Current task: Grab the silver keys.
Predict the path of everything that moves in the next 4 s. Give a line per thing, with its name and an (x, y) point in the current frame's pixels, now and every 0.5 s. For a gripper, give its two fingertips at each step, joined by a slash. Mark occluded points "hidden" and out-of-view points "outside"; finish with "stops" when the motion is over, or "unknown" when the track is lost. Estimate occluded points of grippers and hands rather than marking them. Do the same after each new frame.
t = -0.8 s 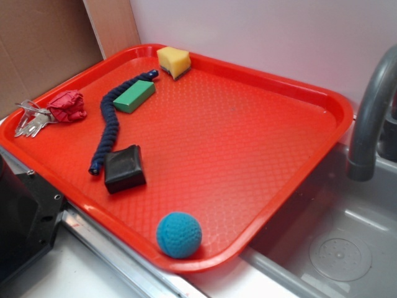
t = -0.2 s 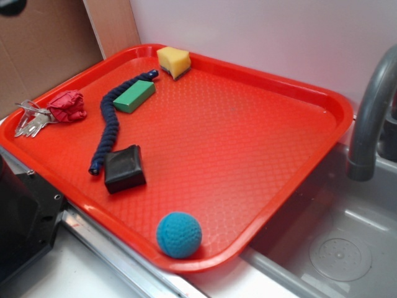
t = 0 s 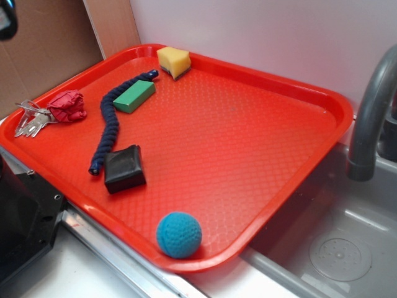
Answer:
silver keys on a ring: (33, 119) (33, 119) (33, 119) (33, 119) (36, 120) (43, 117) (45, 117) (45, 108) (61, 73)
crumpled red paper: (67, 106) (67, 106) (67, 106) (67, 106) (68, 107) (76, 102) (81, 98) stops
robot's right gripper: outside/(20, 15) (28, 49)/(5, 80) (25, 69)/(5, 99) (35, 65)/(17, 98) (48, 97)/(32, 125) (48, 107)/(40, 124) (47, 104)/(43, 113) (50, 63)/(48, 72) (53, 5)/(59, 9)

